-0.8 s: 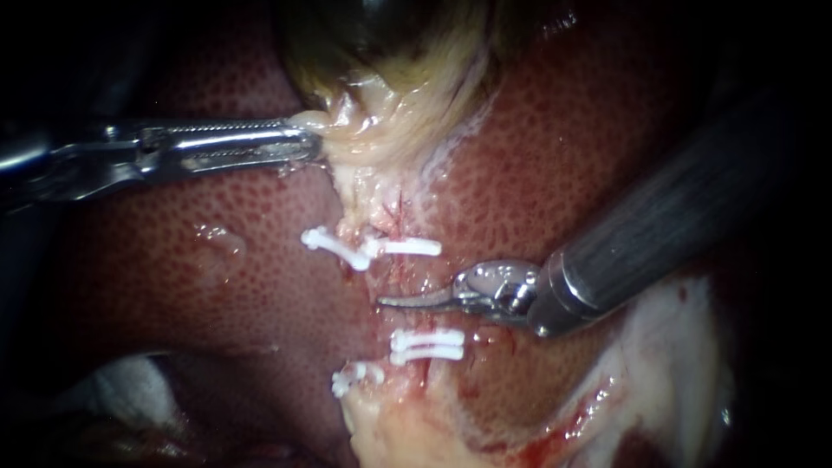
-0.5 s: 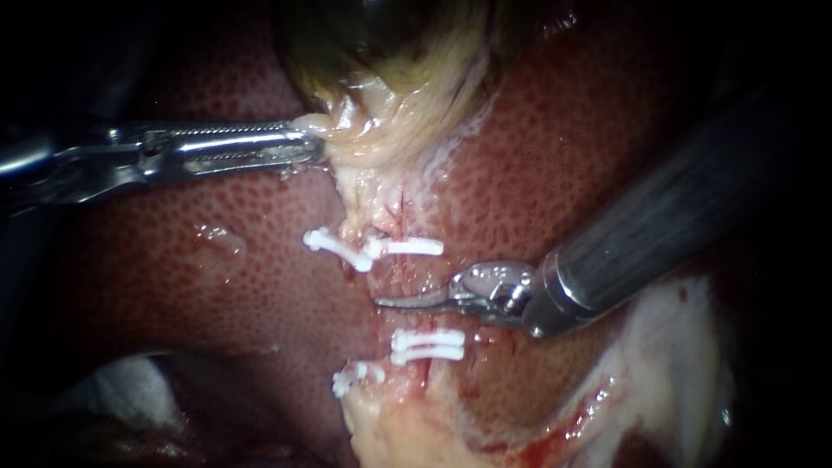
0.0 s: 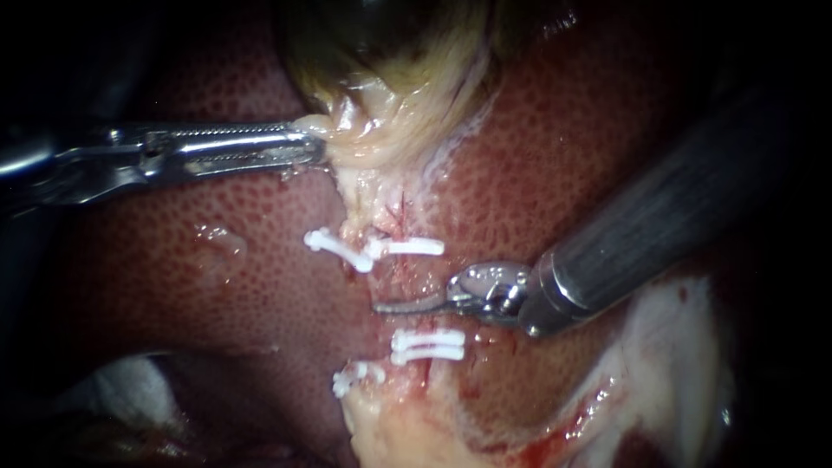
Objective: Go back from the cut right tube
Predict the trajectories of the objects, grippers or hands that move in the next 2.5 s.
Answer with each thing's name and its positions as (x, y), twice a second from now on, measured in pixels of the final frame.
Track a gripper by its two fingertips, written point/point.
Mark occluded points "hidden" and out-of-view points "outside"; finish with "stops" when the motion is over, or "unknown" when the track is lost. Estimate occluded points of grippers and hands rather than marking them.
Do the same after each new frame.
left gripper: (322, 139)/(324, 156) (321, 138)/(323, 155) (320, 138)/(321, 155) (332, 149)/(334, 165) (357, 164)/(359, 179) (377, 174)/(377, 189)
right gripper: (376, 306)/(374, 309) (418, 291)/(426, 317) (460, 276)/(477, 325) (493, 246)/(507, 306) (506, 236)/(517, 298) (506, 239)/(516, 302)

